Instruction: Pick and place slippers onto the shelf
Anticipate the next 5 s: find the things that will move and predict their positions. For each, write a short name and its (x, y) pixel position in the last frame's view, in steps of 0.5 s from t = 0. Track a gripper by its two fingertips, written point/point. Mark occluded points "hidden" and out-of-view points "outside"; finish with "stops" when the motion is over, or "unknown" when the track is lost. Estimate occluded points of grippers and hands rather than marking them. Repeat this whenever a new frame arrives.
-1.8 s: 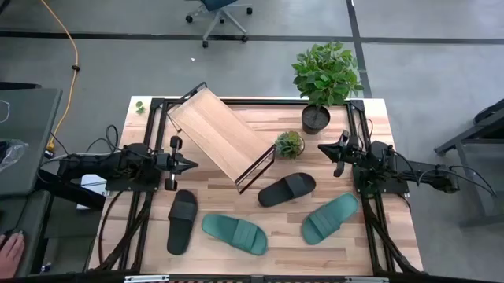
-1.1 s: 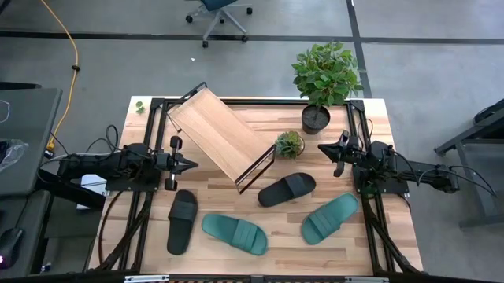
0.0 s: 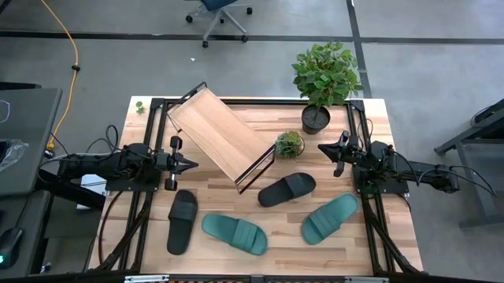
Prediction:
robot's left gripper: (198, 165)/(198, 166) (198, 166)/(198, 166) (198, 165)/(198, 165) (197, 164)/(197, 164) (197, 165)/(197, 165) (188, 164)/(188, 164) (193, 166)/(192, 166) (192, 198)/(192, 198) (187, 231)/(187, 231) (184, 235)/(184, 235) (184, 235)/(184, 235)
robot's right gripper: (317, 146)/(317, 146) (317, 146)/(317, 146) (317, 146)/(317, 146) (318, 145)/(318, 145) (331, 134)/(331, 134) (321, 140)/(321, 140) (306, 168)/(306, 168) (313, 190)/(313, 190) (313, 203)/(313, 203) (326, 210)/(326, 210) (329, 216)/(330, 215)

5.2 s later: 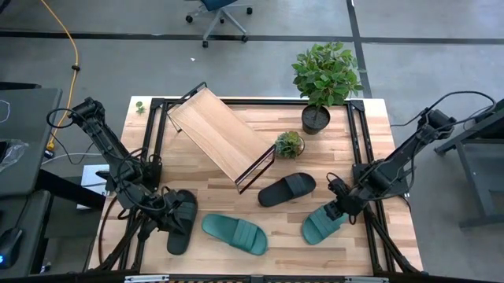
green slipper: (329, 219) (329, 219) (329, 219) (327, 219) (325, 221) (318, 222) (302, 210) (291, 180) (285, 159) (275, 147) (272, 142)
robot's left gripper: (184, 235)/(184, 235) (184, 235)/(184, 235) (184, 235)/(184, 235) (184, 235)/(184, 235) (184, 235)/(184, 235) (184, 235)/(184, 235) (197, 211)/(197, 211) (200, 194)/(200, 194) (213, 168)/(214, 172) (225, 159)/(227, 163) (231, 152)/(232, 159)
robot's right gripper: (327, 216)/(331, 214) (327, 216)/(333, 213) (322, 221)/(328, 218) (321, 222)/(323, 221) (321, 223)/(321, 223) (312, 226)/(312, 226) (297, 209)/(297, 209) (286, 181)/(286, 181) (282, 161)/(282, 161) (270, 152)/(270, 152) (268, 144)/(268, 144)

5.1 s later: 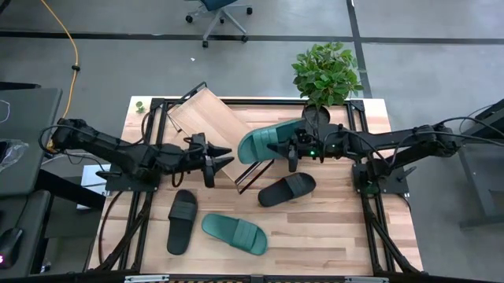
green slipper: (272, 141) (271, 140) (267, 144) (266, 143) (265, 141) (264, 134) (244, 121) (213, 105) (205, 99) (205, 105) (201, 90)
robot's left gripper: (232, 150)/(234, 157) (238, 150)/(240, 158) (240, 150)/(242, 157) (240, 152)/(242, 156) (240, 151)/(241, 152) (239, 146)/(239, 147) (212, 119)/(213, 120) (189, 117)/(190, 118) (185, 114)/(186, 114) (185, 117)/(186, 118) (171, 98)/(172, 98)
robot's right gripper: (268, 144)/(268, 144) (267, 143)/(267, 143) (261, 149)/(261, 149) (261, 149)/(261, 149) (261, 149)/(262, 146) (280, 135)/(281, 131) (289, 139)/(291, 134) (289, 143)/(291, 138) (289, 146)/(290, 141) (288, 131)/(289, 126) (288, 126)/(289, 121)

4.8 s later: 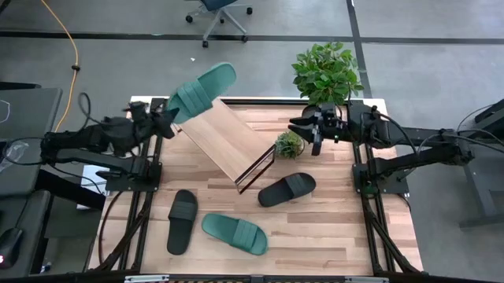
green slipper: (200, 93) (203, 86) (202, 90) (199, 98) (196, 106) (194, 113) stops
robot's left gripper: (177, 107)/(178, 107) (177, 98)/(179, 98) (180, 105)/(181, 105) (174, 111)/(175, 111) (181, 119)/(182, 119) (176, 127)/(177, 126) (172, 127)/(173, 127) (173, 130)/(173, 129) (177, 132)/(177, 131) (177, 132)/(177, 131) (172, 128)/(174, 126)
robot's right gripper: (288, 126)/(289, 121) (289, 130)/(289, 125) (292, 127)/(291, 122) (293, 124)/(293, 119) (294, 122)/(293, 116) (294, 122)/(293, 117) (294, 121)/(293, 116) stops

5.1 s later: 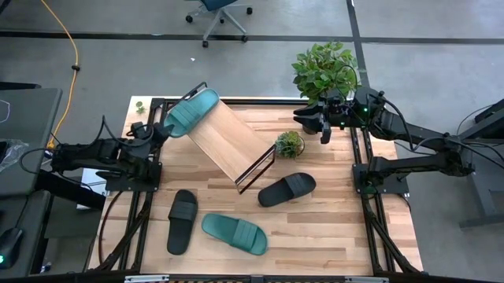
robot's left gripper: (172, 128)/(174, 125) (171, 130)/(175, 126) (174, 135)/(178, 132) (177, 140)/(182, 138) (179, 144)/(183, 142) (182, 149)/(186, 147) (183, 148)/(184, 147) (181, 143)/(181, 143) (178, 138)/(178, 138) stops

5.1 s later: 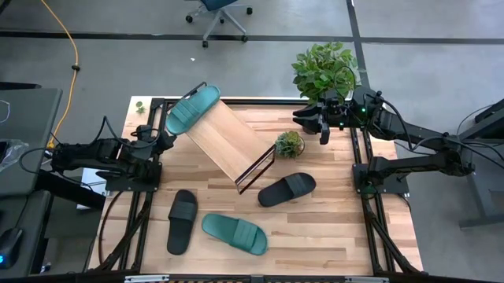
robot's left gripper: (176, 136)/(176, 136) (181, 142)/(182, 142) (199, 159)/(199, 159) (214, 191)/(214, 191) (216, 207)/(216, 207) (232, 222)/(232, 222) (235, 229)/(236, 231) (233, 229)/(237, 232) (239, 236)/(243, 239) (240, 238)/(245, 242) (243, 235)/(245, 238)
robot's right gripper: (292, 119)/(292, 114) (292, 119)/(292, 115) (292, 120)/(292, 115) (293, 123)/(292, 119) (293, 126)/(292, 122) (294, 133)/(293, 128) (296, 137)/(294, 132) (297, 140)/(295, 135) stops

